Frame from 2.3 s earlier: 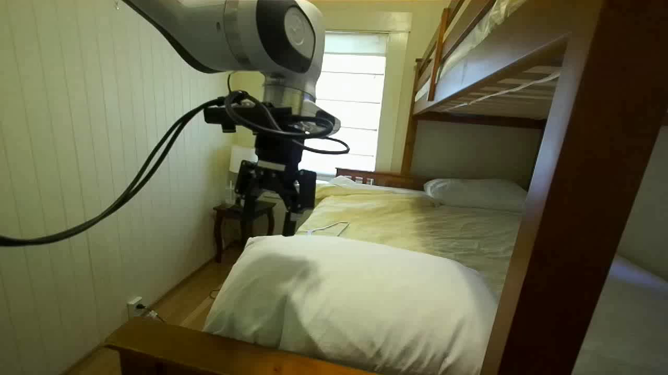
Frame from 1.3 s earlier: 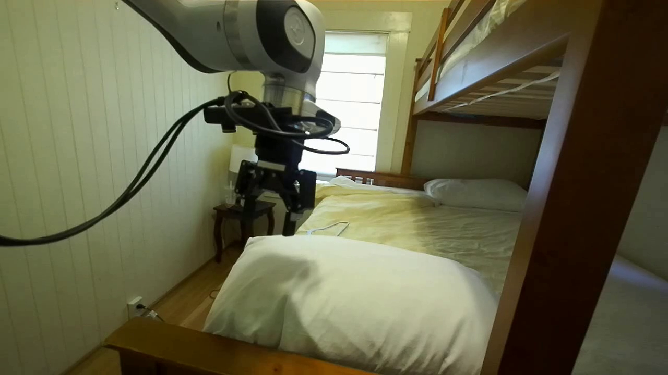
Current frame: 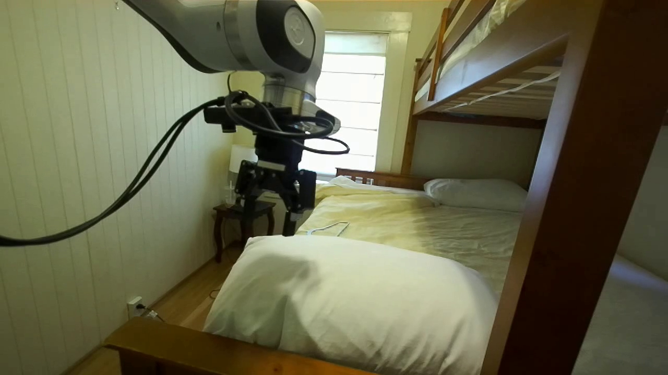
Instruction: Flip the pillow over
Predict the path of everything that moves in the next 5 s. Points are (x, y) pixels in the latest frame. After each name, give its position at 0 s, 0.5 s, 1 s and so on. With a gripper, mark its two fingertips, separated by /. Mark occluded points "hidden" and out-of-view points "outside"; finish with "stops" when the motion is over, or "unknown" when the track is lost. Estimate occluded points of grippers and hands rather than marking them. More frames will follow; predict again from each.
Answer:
gripper: (289, 235)/(251, 224) (289, 235)/(251, 224) (289, 235)/(251, 224) (289, 235)/(251, 224) (289, 235)/(251, 224) (289, 235)/(251, 224) (298, 224)/(261, 214) (311, 211)/(277, 204) (318, 235)/(286, 229) (322, 236)/(291, 230) (314, 255)/(294, 250)

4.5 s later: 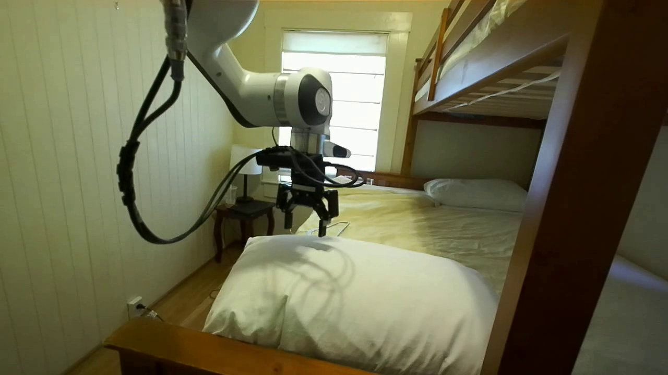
gripper: (321, 236)/(290, 229) (315, 255)/(294, 249) (304, 257)/(299, 256) (300, 255)/(300, 255) (302, 215)/(302, 215) (305, 194)/(304, 194) (301, 221)/(282, 220) (302, 239)/(270, 244) (303, 254)/(271, 259) (296, 262)/(279, 264) (289, 265)/(288, 265)

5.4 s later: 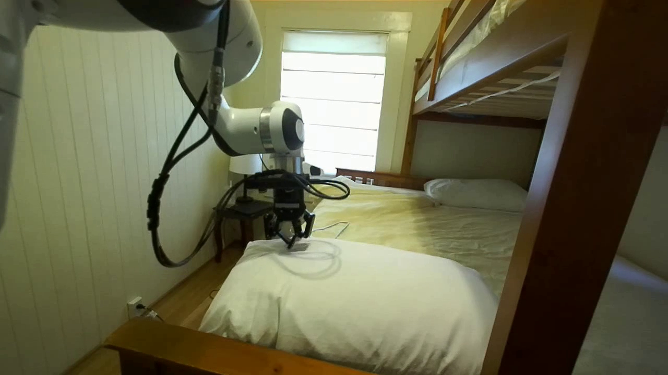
gripper: (291, 251)/(291, 251) (310, 193)/(310, 193) (286, 197)/(269, 200) (278, 204)/(249, 212) (278, 203)/(248, 212) (262, 219)/(237, 230) (262, 234)/(241, 246) (264, 238)/(243, 250) (269, 259)/(248, 273) (268, 266)/(256, 275) (265, 265)/(262, 267)

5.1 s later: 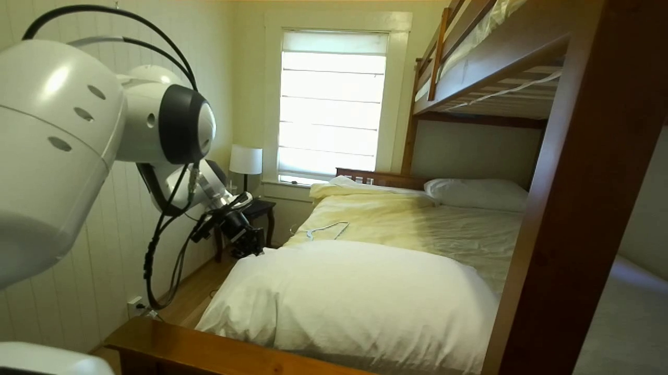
white pillow: (351, 306) (352, 298) (353, 291) (357, 286) (372, 264) (374, 253) (376, 242) (349, 207) (306, 166) (284, 144) (277, 134)
gripper: (265, 264)/(263, 266) (274, 232)/(272, 234) (292, 202)/(291, 204) (301, 197)/(300, 199) (345, 156)/(344, 158) (365, 133)/(364, 135) (356, 133)/(355, 135) (339, 83)/(338, 85) (311, 38)/(310, 41) (299, 20)/(298, 23) (286, 5)/(285, 8)

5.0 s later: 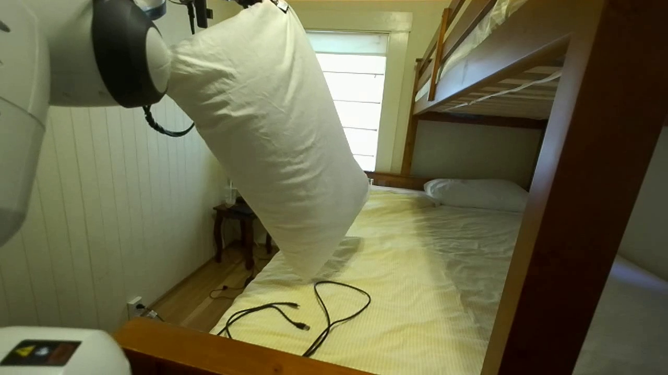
white pillow: (277, 134) (252, 126) (278, 123) (262, 126) (246, 128) (249, 140) (265, 159) (286, 185) (303, 195) (330, 195) (339, 194)
gripper: (286, 5)/(285, 8) outside outside outside (270, 8)/(268, 9) outside (295, 1)/(294, 0) (341, 61)/(339, 61) (377, 87)/(374, 87) (427, 89)/(424, 91) (444, 87)/(440, 89)

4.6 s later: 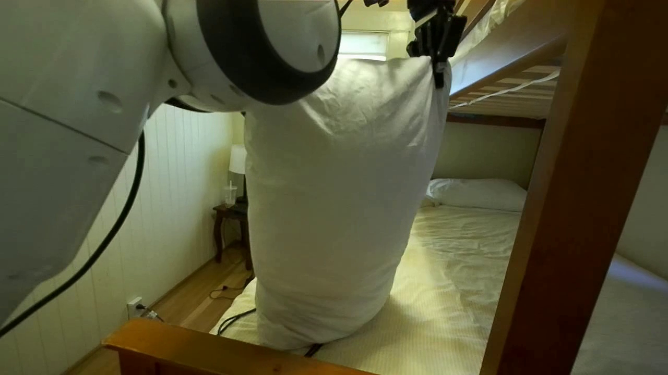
white pillow: (336, 194) (340, 194) (350, 199) (361, 204) (365, 208) (356, 213) (361, 222) (367, 228) (368, 232) (381, 244) (404, 276)
gripper: (439, 88)/(435, 89) (444, 87)/(440, 89) (487, 102)/(483, 104) (481, 118)/(477, 119) (459, 129)/(455, 130) (436, 150)/(433, 150) (444, 170)/(440, 170) (462, 179)/(458, 180) (457, 187)/(453, 188) (467, 214)/(463, 215) (538, 250)/(533, 252)

